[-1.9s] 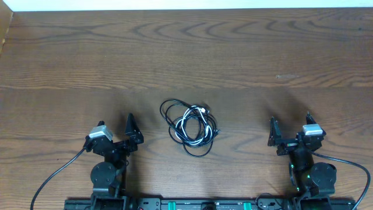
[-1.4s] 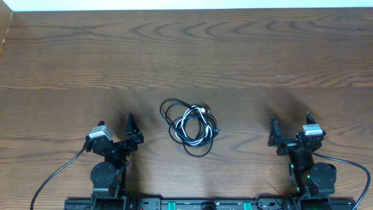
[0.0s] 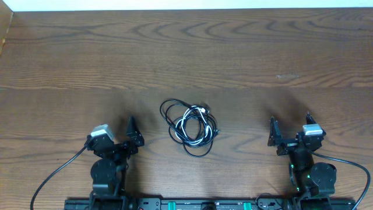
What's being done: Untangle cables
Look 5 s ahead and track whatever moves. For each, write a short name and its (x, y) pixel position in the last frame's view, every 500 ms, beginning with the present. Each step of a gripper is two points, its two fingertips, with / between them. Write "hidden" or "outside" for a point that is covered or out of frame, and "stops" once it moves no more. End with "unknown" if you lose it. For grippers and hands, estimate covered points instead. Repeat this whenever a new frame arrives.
robot's left gripper: (104, 123)/(132, 117) (111, 120)/(138, 112) (117, 119)/(143, 112) (117, 119)/(144, 112) (127, 119)/(153, 114) (146, 116)/(172, 119) (159, 119)/(184, 127) (158, 122)/(184, 129) (160, 131)/(185, 135) (163, 131)/(189, 130) (166, 136)/(183, 131)

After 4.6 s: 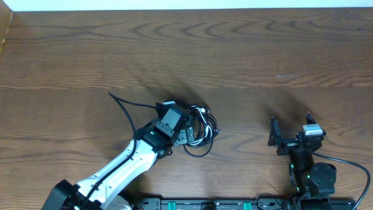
black cable: (190, 126) (191, 126) (191, 127) (193, 127) (196, 112) (205, 108) (214, 106) (221, 103) (222, 101) (225, 99) (225, 98)
white cable: (194, 125) (193, 127) (193, 128) (194, 130) (196, 118) (206, 116) (216, 113) (224, 111) (225, 109) (229, 108) (231, 107)
robot's left gripper: (163, 131)/(189, 128) (167, 135)/(182, 132) (173, 134)/(175, 133) (178, 126)/(179, 126) (179, 113)/(181, 113) (190, 109)/(191, 109) (200, 105)/(201, 106) (205, 102)/(206, 103) (207, 100)/(208, 100) (213, 100)/(214, 101) (220, 106)/(220, 106)
robot's right gripper: (272, 118)/(304, 115) (272, 118)/(304, 115) (272, 118)/(304, 115) (272, 118)/(304, 115) (272, 118)/(304, 115) (272, 117)/(304, 113) (267, 125)/(297, 117) (246, 123)/(266, 105) (237, 130)/(245, 115) (224, 132)/(230, 117) (218, 123)/(225, 107)

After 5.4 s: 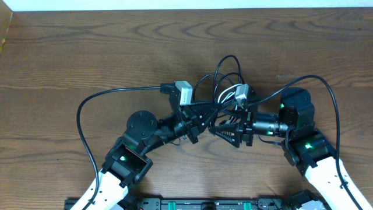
black cable: (223, 96) (223, 96) (220, 102) (216, 107) (219, 108) (226, 104) (225, 107) (224, 110) (224, 111) (221, 114) (218, 116)
white cable: (232, 106) (231, 107) (227, 111) (224, 115) (226, 115) (233, 111) (228, 114) (225, 116) (225, 115) (227, 114) (225, 111)
robot's left gripper: (221, 104)/(222, 105) (221, 104)/(222, 105) (221, 103)/(221, 103) (212, 98)/(221, 103) (207, 98)/(223, 106) (205, 102)/(222, 109) (205, 103)/(222, 109) (202, 106)/(220, 110) (201, 115)/(216, 117) (199, 120)/(213, 122) (199, 121)/(213, 122)
robot's right gripper: (211, 129)/(216, 110) (212, 122)/(213, 117) (212, 121)/(212, 121) (212, 120)/(212, 120) (223, 112)/(223, 112) (229, 109)/(229, 109) (220, 118)/(220, 118) (219, 118)/(219, 118) (220, 112)/(220, 112) (220, 107)/(220, 107) (221, 98)/(221, 98)

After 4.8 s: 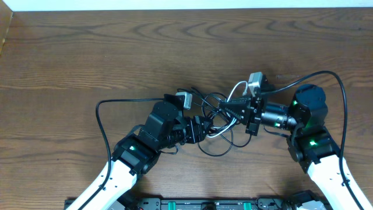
black cable: (217, 118) (219, 114) (230, 108) (241, 101) (242, 96) (233, 97) (232, 99) (232, 97) (228, 100) (219, 105) (220, 107)
white cable: (226, 114) (224, 107) (235, 100) (245, 94) (249, 90) (242, 91) (238, 95) (236, 97) (231, 100) (227, 105) (225, 108)
robot's left gripper: (199, 121)/(213, 122) (199, 121)/(213, 122) (198, 123)/(211, 124) (197, 126)/(209, 127) (197, 122)/(213, 124) (197, 117)/(216, 112) (206, 118)/(220, 101) (210, 122)/(216, 97) (213, 118)/(216, 96) (214, 111)/(215, 104) (215, 108)/(215, 107)
robot's right gripper: (221, 104)/(221, 104) (223, 92)/(223, 92) (231, 78)/(231, 78) (249, 68)/(249, 68) (250, 70)/(250, 70) (245, 74)/(245, 74) (235, 79)/(235, 79) (228, 84)/(228, 84) (224, 88)/(224, 88) (217, 94)/(217, 94) (218, 93)/(218, 93)

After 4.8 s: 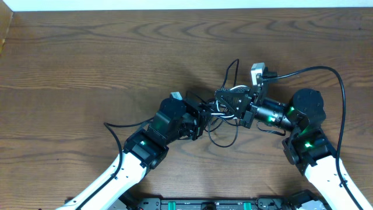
black cable: (219, 108) (222, 107) (223, 114) (229, 110) (217, 122) (225, 113) (234, 106) (241, 107) (244, 109) (245, 111) (230, 118)
white cable: (226, 107) (224, 109) (224, 113) (225, 114) (224, 117) (232, 124) (238, 130) (243, 134) (244, 137) (244, 139) (235, 142)
robot's left gripper: (214, 108)/(215, 107) (216, 112)/(217, 111) (211, 122)/(212, 122) (207, 128)/(208, 128) (203, 131)/(204, 132) (208, 123)/(209, 124) (222, 110)/(223, 111) (231, 117)/(232, 118) (236, 128)/(236, 129) (236, 129)/(236, 130) (226, 117)/(227, 118)
robot's right gripper: (217, 94)/(217, 94) (228, 86)/(228, 86) (244, 78)/(244, 78) (262, 73)/(262, 73) (270, 75)/(276, 74) (261, 88)/(270, 86) (242, 111)/(252, 103) (241, 115)/(251, 104) (242, 112)/(253, 100) (248, 102)/(261, 101) (242, 113)/(251, 110)

